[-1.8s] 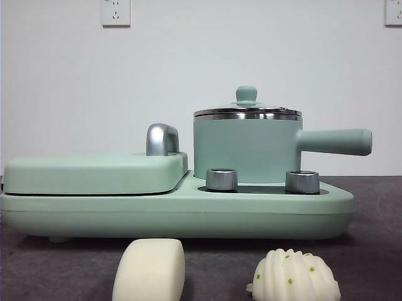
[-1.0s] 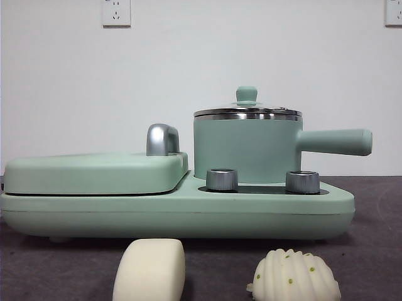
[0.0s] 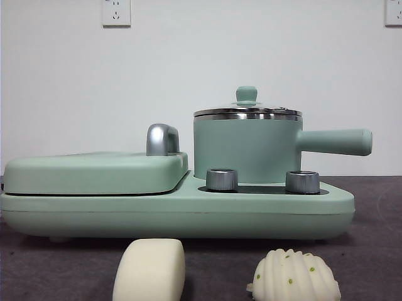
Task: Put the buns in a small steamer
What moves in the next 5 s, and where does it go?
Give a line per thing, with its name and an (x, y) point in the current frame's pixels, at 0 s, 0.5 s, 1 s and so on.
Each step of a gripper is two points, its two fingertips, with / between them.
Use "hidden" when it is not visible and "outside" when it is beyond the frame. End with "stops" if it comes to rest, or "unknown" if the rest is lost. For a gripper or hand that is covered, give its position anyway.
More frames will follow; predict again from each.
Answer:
glass lid with green knob: (247, 105) (247, 105) (247, 105) (247, 105) (247, 105) (247, 105) (248, 105) (245, 80) (197, 71) (136, 78) (106, 80)
left gripper: outside outside (109, 15)/(131, 1) (157, 45)/(190, 21) (203, 79)/(246, 51) (225, 98)/(264, 86) (237, 102)/(264, 98) (235, 72)/(258, 69) (188, 59)/(210, 59) (131, 66)/(150, 67) (102, 70)/(120, 70)
right gripper: outside outside outside outside outside outside outside outside (314, 0)/(364, 2) (186, 47)/(268, 91) (103, 205)/(214, 222)

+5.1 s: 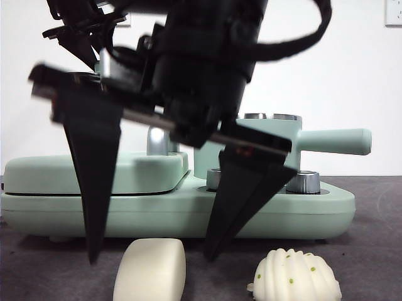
smooth white bun: (150, 274) (154, 269) (170, 140) (227, 118) hidden hidden hidden hidden hidden hidden hidden
ridged bun with green specks: (294, 278) (294, 278) (294, 278) (294, 278) (294, 278) (294, 278) (294, 278) (294, 278) (294, 278) (290, 255) (277, 178)
right gripper: (93, 262)/(209, 260) (140, 264)/(180, 258) (160, 126)/(189, 126) (221, 114)/(236, 112) (219, 140)/(237, 139) (201, 116)/(245, 120) (192, 27)/(238, 43) (255, 61)/(321, 80) (267, 223)/(344, 209) (271, 279)/(332, 261) (265, 197)/(306, 178)

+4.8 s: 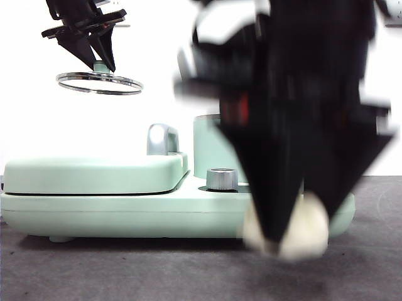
glass lid with green knob: (100, 80) (100, 80) (99, 81) (99, 81) (103, 81) (154, 76) (215, 67) (245, 73) (250, 92) (250, 104) (243, 105)
ridged bun with green specks: (285, 226) (266, 119) hidden hidden hidden hidden hidden hidden hidden hidden hidden
left gripper: (95, 71)/(114, 71) (95, 71)/(114, 71) (95, 71)/(114, 72) (94, 71)/(113, 73) (99, 71)/(118, 72) (146, 64)/(168, 65) (205, 53)/(230, 53) (236, 59)/(261, 59) (242, 81)/(264, 81) (241, 96)/(263, 96) (234, 98)/(260, 97)
right gripper: (272, 251)/(320, 223) (256, 130)/(289, 122) (252, 118)/(276, 116) (246, 138)/(280, 136) (247, 78)/(287, 80) outside outside outside outside outside outside

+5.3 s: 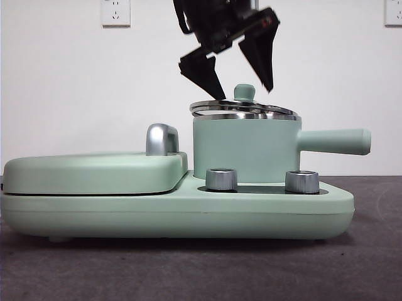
left gripper: (224, 100)/(269, 91) (176, 3)/(217, 0) outside outside outside outside outside outside outside outside outside

